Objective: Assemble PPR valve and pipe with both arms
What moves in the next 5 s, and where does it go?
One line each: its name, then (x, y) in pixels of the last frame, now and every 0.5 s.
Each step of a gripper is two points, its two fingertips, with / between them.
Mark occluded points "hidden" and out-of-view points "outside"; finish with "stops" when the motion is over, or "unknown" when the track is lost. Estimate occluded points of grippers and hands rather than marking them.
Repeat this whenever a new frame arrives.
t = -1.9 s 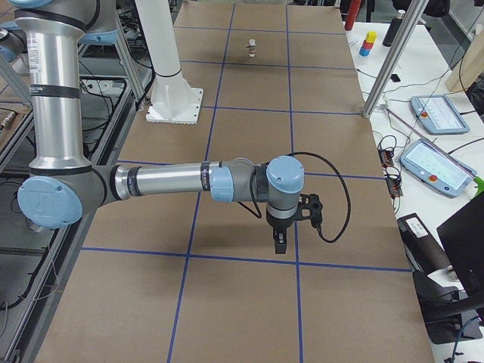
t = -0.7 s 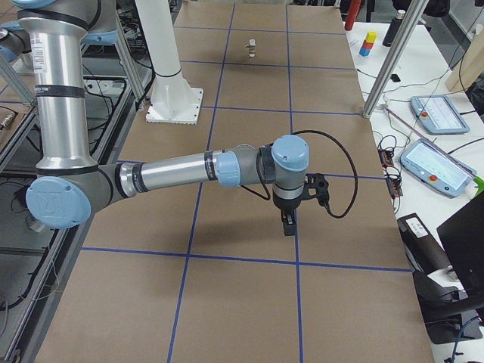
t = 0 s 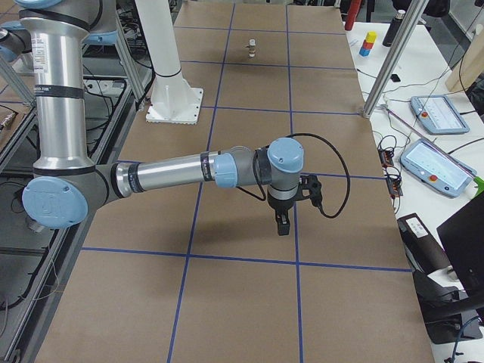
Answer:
white PPR valve with brass body: (252, 48) (252, 48) (252, 48) (252, 48) (252, 48) (252, 48) (252, 48) (252, 48) (252, 48) (253, 57) (254, 67)
robot's left gripper: (271, 0)/(264, 5) (267, 19)/(261, 23) (259, 32)/(256, 37) (252, 40)/(249, 47) (250, 42)/(247, 49) (249, 44)/(246, 51) (248, 45)/(246, 52) (248, 47)/(246, 52) (248, 48)/(247, 52) (250, 49)/(249, 53) (251, 61)/(251, 66)

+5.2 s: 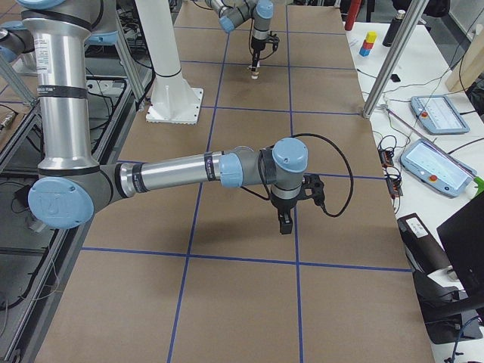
white PPR valve with brass body: (255, 70) (257, 87) (258, 99) (258, 100) stops
robot's left gripper: (251, 70)/(250, 74) (256, 92)/(255, 97) (254, 98)/(254, 103) (253, 100)/(253, 105) (253, 100)/(253, 105) (253, 100)/(253, 106) (254, 93)/(254, 102) (251, 66)/(249, 75) (256, 40)/(250, 49) (264, 25)/(256, 33) (265, 25)/(257, 32)
robot's right gripper: (279, 206)/(283, 231) (279, 206)/(283, 230) (279, 205)/(284, 230) (279, 205)/(284, 230) (279, 205)/(284, 230) (279, 205)/(284, 230) (279, 205)/(284, 229) (283, 192)/(286, 216) (279, 173)/(278, 195) (257, 160)/(255, 180) (240, 163)/(237, 180)

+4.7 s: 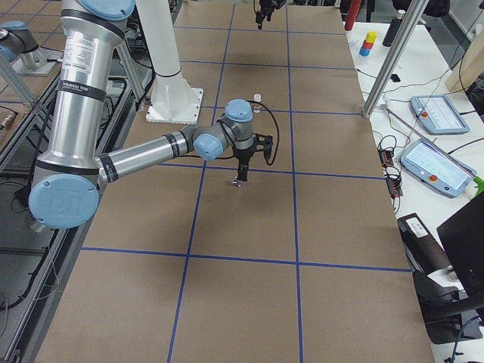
small chrome pipe fitting: (236, 182) (236, 182) (236, 182) (236, 182) (236, 182) (236, 182) (241, 170) (252, 143) (263, 115) (263, 104) (262, 95)
robot's left gripper: (265, 24)/(257, 32) (265, 25)/(257, 32) (265, 25)/(257, 32) (265, 25)/(257, 32) (265, 25)/(257, 32) (265, 25)/(257, 32) (265, 25)/(257, 32) (265, 24)/(257, 32) (273, 13)/(266, 21) outside outside
robot's right gripper: (248, 162)/(245, 181) (237, 164)/(234, 181) (239, 167)/(237, 183) (242, 169)/(241, 183) (242, 172)/(240, 185) (241, 176)/(240, 183) (242, 172)/(242, 177) (258, 144)/(258, 148) (268, 109)/(267, 114) (267, 96)/(266, 100) (265, 83)/(263, 87)

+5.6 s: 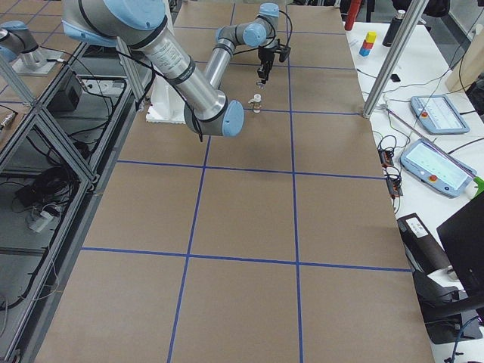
small chrome pipe fitting: (260, 84) (259, 86) (258, 89) (257, 91) stops
robot's right gripper: (265, 81)/(263, 84) (264, 87)/(262, 89) (263, 88)/(261, 91) (261, 89)/(259, 92) (261, 89)/(259, 92) (261, 90)/(259, 92) (261, 90)/(259, 93) (261, 91)/(259, 94) stops

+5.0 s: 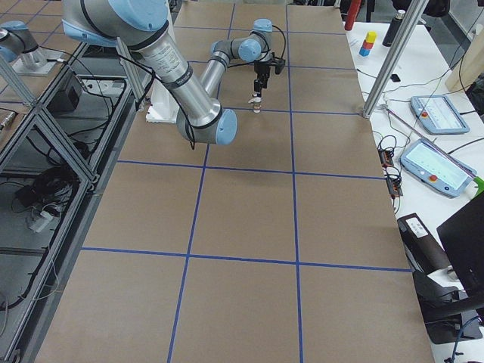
robot's right gripper: (264, 90)/(259, 97) (270, 87)/(264, 97) (290, 98)/(288, 111) (306, 130)/(309, 147) (305, 177)/(312, 198) (288, 215)/(293, 240) (262, 242)/(265, 269) stops

